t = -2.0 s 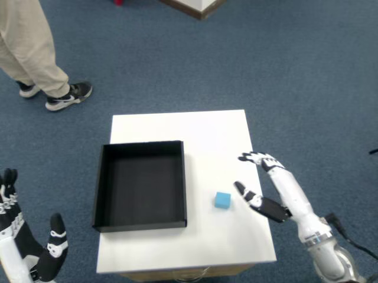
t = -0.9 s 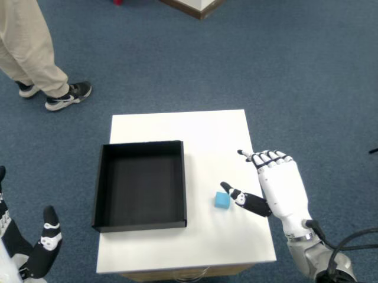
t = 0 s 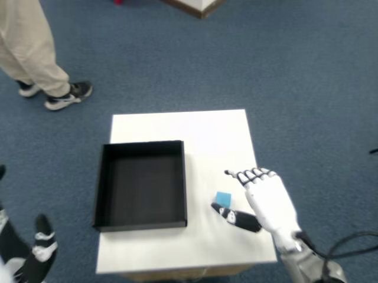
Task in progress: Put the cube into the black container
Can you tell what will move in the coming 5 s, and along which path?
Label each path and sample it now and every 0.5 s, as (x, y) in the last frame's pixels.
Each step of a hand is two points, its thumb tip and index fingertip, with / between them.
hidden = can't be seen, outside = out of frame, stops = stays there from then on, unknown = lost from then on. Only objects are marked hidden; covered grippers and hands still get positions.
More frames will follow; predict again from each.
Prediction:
small blue cube: (223, 200) (223, 200) (223, 200) (223, 200) (223, 200) (221, 202) (221, 202) (220, 202) (221, 202) (232, 202) (225, 196)
left robot hand: (41, 215)/(0, 168) (43, 215)/(0, 168) (49, 206)/(0, 161) (47, 204)/(0, 155) (45, 206)/(0, 152) (41, 207)/(0, 152) (40, 210)/(0, 153) (38, 210)/(0, 154) (35, 213)/(0, 155) (43, 212)/(0, 154) (42, 209)/(0, 153)
right robot hand: (212, 204)/(225, 172) (215, 203)/(227, 176) (222, 199)/(232, 179) (221, 201)/(231, 183) (216, 206)/(226, 187) (211, 210)/(218, 189) (214, 211)/(220, 190) (217, 210)/(221, 189) (220, 209)/(226, 192) (230, 210)/(240, 198) (223, 205)/(234, 191)

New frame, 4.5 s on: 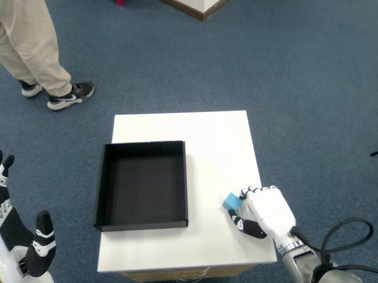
small blue cube: (232, 202) (225, 196) (218, 190) (209, 181) (189, 164) (169, 152) (152, 153) (142, 167) (133, 174) (116, 177) (115, 177)
left robot hand: (43, 212)/(0, 154) (42, 209)/(0, 153) (41, 206)/(0, 152) (39, 203)/(0, 150) (40, 198)/(0, 145) (54, 199)/(0, 146) (75, 202)/(12, 150) (90, 204)/(30, 153) (88, 210)/(29, 158) (71, 220)/(10, 165) (55, 225)/(0, 168)
right robot hand: (230, 210)/(240, 198) (223, 205)/(234, 191) (215, 199)/(227, 185) (206, 191)/(218, 176) (188, 176)/(198, 157) (169, 165)/(178, 142) (153, 166)/(161, 143) (143, 178)/(150, 155) (137, 184)/(144, 162) (135, 182)/(140, 155) (163, 165)/(166, 139)

